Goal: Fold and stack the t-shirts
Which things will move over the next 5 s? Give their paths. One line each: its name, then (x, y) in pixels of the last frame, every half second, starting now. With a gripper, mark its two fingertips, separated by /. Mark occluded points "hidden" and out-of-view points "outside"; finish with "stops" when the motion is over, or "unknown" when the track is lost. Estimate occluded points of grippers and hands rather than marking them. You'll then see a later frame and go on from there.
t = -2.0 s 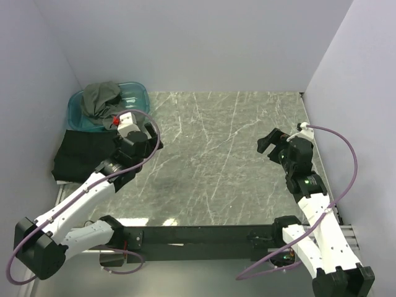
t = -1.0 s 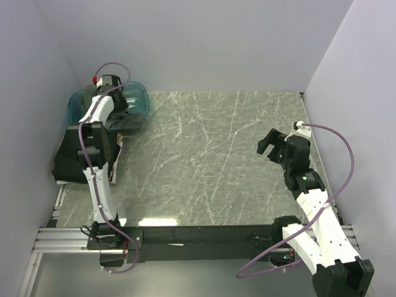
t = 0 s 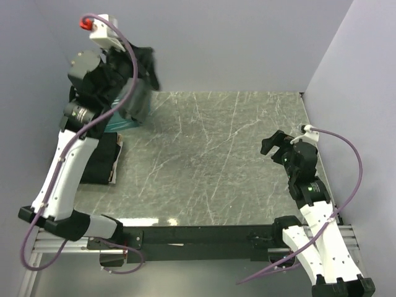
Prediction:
dark gray t-shirt: (135, 92) (206, 140) (217, 178) (220, 186) (221, 187) (221, 187) (222, 186) (234, 169) (253, 135) (222, 153) (210, 176)
robot's left gripper: (149, 47)/(149, 47) (186, 62)/(187, 62) (156, 119)/(176, 112) (176, 164)/(195, 162) (176, 177)/(191, 175) (185, 178)/(185, 178) (186, 172)/(186, 172) (188, 119)/(188, 119) (155, 91)/(155, 91) (153, 83)/(153, 83) (158, 134)/(177, 131)
robot's right gripper: (264, 140)/(283, 148) (270, 141)/(290, 150) (266, 145)/(285, 155) (258, 162)/(276, 173) (254, 175)/(270, 187) (251, 180)/(260, 187) (255, 182)/(255, 182) (273, 133)/(273, 133) (321, 116)/(321, 116) (316, 110)/(316, 110) (271, 141)/(284, 149)

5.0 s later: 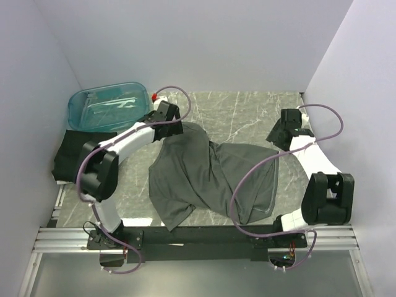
dark gray t-shirt: (209, 178) (209, 178) (209, 178) (209, 178) (221, 172) (235, 168) (238, 171) (238, 171) (238, 171) (238, 153) (239, 122)
robot's left gripper: (158, 134)/(177, 130) (143, 150)/(163, 142) (119, 157)/(135, 143) (116, 157)/(132, 141) (117, 156)/(133, 141) (135, 154)/(151, 142) (165, 132)/(181, 124) (187, 119)/(203, 121) (190, 128)/(194, 129) (190, 128)/(190, 128) (183, 83)/(183, 83)
robot's right gripper: (271, 141)/(283, 148) (211, 161)/(227, 160) (152, 229)/(161, 213) (163, 230)/(171, 219) (190, 191)/(190, 191) (256, 150)/(256, 150) (264, 153)/(264, 153) (263, 154)/(263, 154) (263, 153)/(263, 153) (264, 152)/(264, 152) (293, 113)/(293, 113)

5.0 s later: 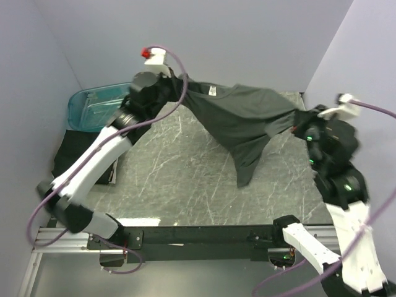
dark gray t-shirt: (239, 119) (235, 119) (220, 151) (193, 144) (176, 140) (176, 140) (179, 140) (192, 143) (199, 146) stops
robot's left gripper: (182, 81)/(182, 81) (150, 71)/(150, 71) (151, 57)/(151, 57) (175, 106)/(193, 108) (174, 97)/(194, 97) (160, 122)/(180, 119) (151, 130)/(171, 125) (152, 139)/(171, 132) (146, 182)/(165, 172) (147, 201)/(156, 194) (157, 198)/(157, 198)
robot's right gripper: (298, 110)/(298, 110) (377, 119)/(377, 119) (347, 97)/(347, 97) (262, 107)/(270, 110) (248, 108)/(262, 113) (184, 168)/(197, 165) (185, 178)/(197, 176) (225, 174)/(238, 178) (236, 168)/(251, 171) (246, 168)/(263, 174) (253, 174)/(268, 181)

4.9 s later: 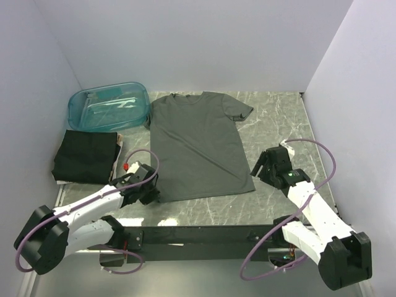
dark gray t-shirt: (199, 146) (197, 147) (197, 147) (203, 127) (227, 128) (230, 136) (223, 94) (225, 95) (223, 129) (223, 139) (222, 143)
robot's left gripper: (158, 196)/(158, 196) (153, 201)/(153, 201) (153, 200)/(153, 200) (152, 144)/(152, 144) (126, 88)/(126, 88) (147, 47)/(147, 47) (147, 19)/(147, 19) (159, 95)/(159, 95) (174, 167)/(174, 167) (173, 180)/(173, 180) (167, 190)/(175, 187)
robot's right gripper: (253, 172)/(268, 179) (248, 187)/(258, 191) (248, 190)/(248, 190) (267, 131)/(267, 131) (343, 96)/(343, 96) (340, 73)/(340, 73) (311, 32)/(311, 32) (295, 93)/(295, 93) (270, 168)/(270, 168) (275, 177)/(275, 177) (272, 177)/(279, 185)

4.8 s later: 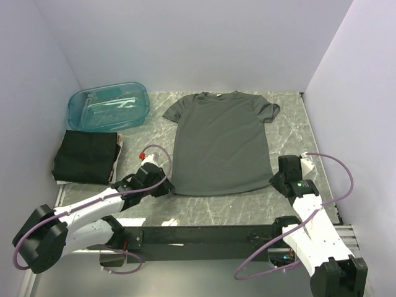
dark gray t-shirt: (222, 142) (222, 143) (222, 144) (222, 152) (222, 155) (222, 155) (219, 155) (221, 156) stops
robot's left gripper: (171, 188)/(174, 187) (163, 180)/(180, 175) (183, 161)/(202, 157) (194, 196)/(212, 193) (209, 183)/(229, 187) (184, 115)/(202, 113) (166, 131)/(184, 127) (176, 174)/(195, 169) (171, 165)/(191, 160) (154, 181)/(172, 174) (151, 163)/(167, 155)
robot's right gripper: (274, 181)/(276, 183) (267, 171)/(280, 184) (252, 157)/(267, 168) (245, 149)/(259, 158) (249, 145)/(264, 155) (252, 171)/(268, 182) (251, 164)/(267, 173) (256, 128)/(272, 134) (262, 110)/(279, 115) (217, 155)/(234, 157) (235, 167)/(254, 171)

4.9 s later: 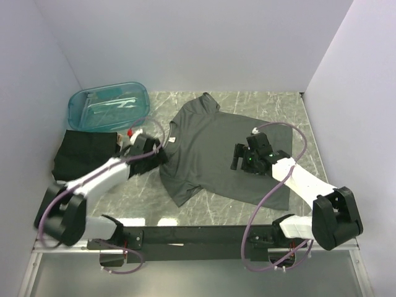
robot's left gripper: (149, 169)/(167, 160) (157, 162)/(163, 159) (158, 161)/(158, 161) (142, 173)/(153, 169) (158, 181)/(179, 176) (178, 212)/(189, 212) (181, 213)/(181, 213) (173, 216)/(173, 216) (162, 218)/(182, 224) (163, 187)/(183, 182) (168, 184)/(186, 178)
robot's right gripper: (232, 167)/(251, 171) (245, 168)/(264, 174) (247, 173)/(265, 180) (247, 176)/(266, 182) (246, 160)/(264, 167) (235, 165)/(251, 171) (218, 182)/(234, 183) (217, 185)/(235, 187) (220, 185)/(239, 185) (197, 202)/(210, 196) (195, 208)/(201, 205)

